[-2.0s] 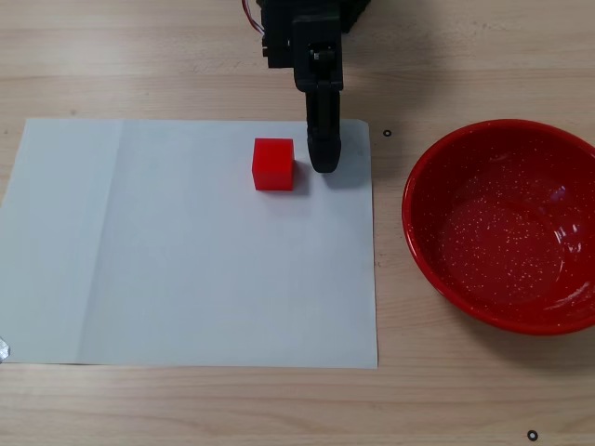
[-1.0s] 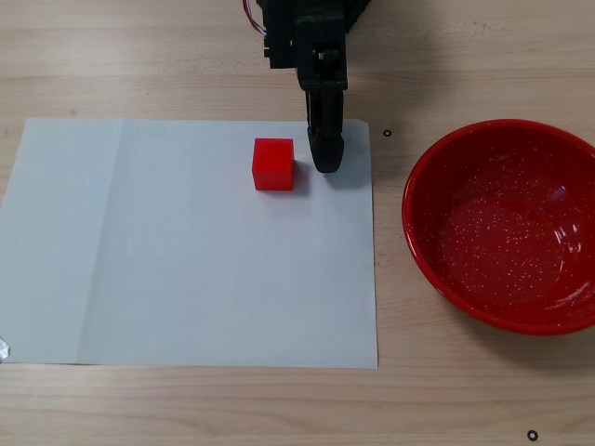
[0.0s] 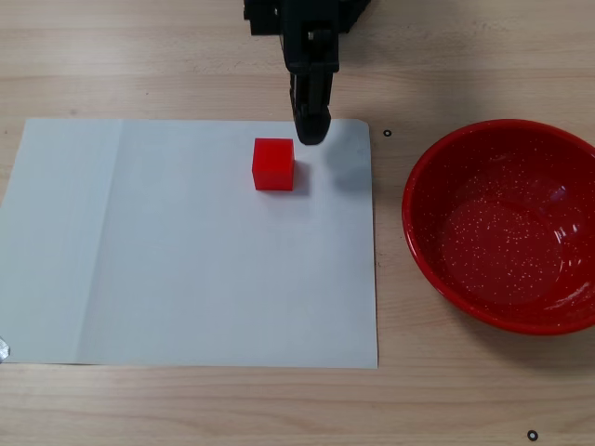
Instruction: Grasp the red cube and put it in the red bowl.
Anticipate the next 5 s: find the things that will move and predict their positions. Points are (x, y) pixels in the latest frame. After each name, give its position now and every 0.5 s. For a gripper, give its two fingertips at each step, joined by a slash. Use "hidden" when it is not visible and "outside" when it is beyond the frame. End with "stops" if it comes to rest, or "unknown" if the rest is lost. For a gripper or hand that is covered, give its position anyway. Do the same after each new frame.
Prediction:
black gripper: (311, 141)/(311, 134) (290, 126)/(290, 116) (271, 141)/(274, 107) (266, 180)/(270, 121) (268, 199)/(271, 125) (277, 212)/(276, 130) (280, 222)/(275, 138) (277, 216)/(273, 141) (273, 209)/(272, 145) (266, 201)/(266, 141) (276, 196)/(277, 132)

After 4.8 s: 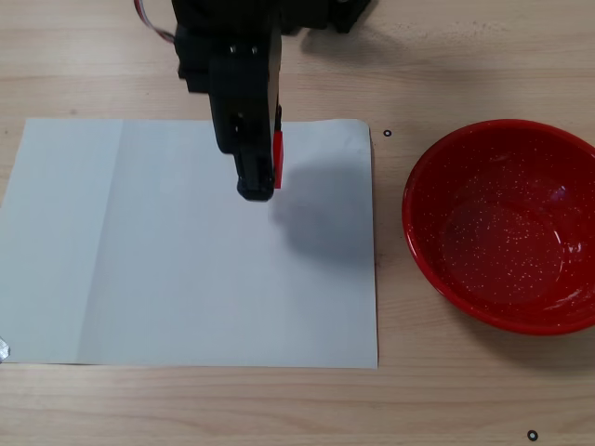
red cube: (260, 160) (302, 159) (379, 156) (490, 158) (538, 179) (527, 208) (516, 238) (509, 256) stops
black gripper: (257, 195)/(260, 133) (305, 196)/(301, 131) (393, 192)/(370, 127) (517, 189)/(469, 132) (559, 194)/(511, 146) (533, 185)/(499, 151) (507, 176)/(486, 155) (440, 176)/(430, 162) (360, 187)/(354, 176) (349, 191)/(345, 182) (342, 189)/(340, 181)

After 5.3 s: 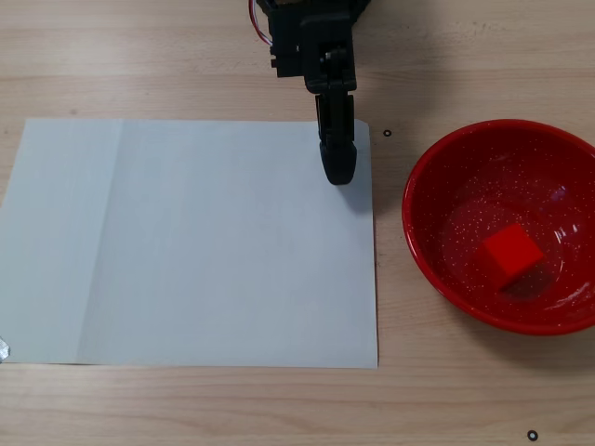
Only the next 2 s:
black gripper: (340, 181)/(338, 174) (329, 171)/(328, 164) (327, 164)/(326, 157) stops

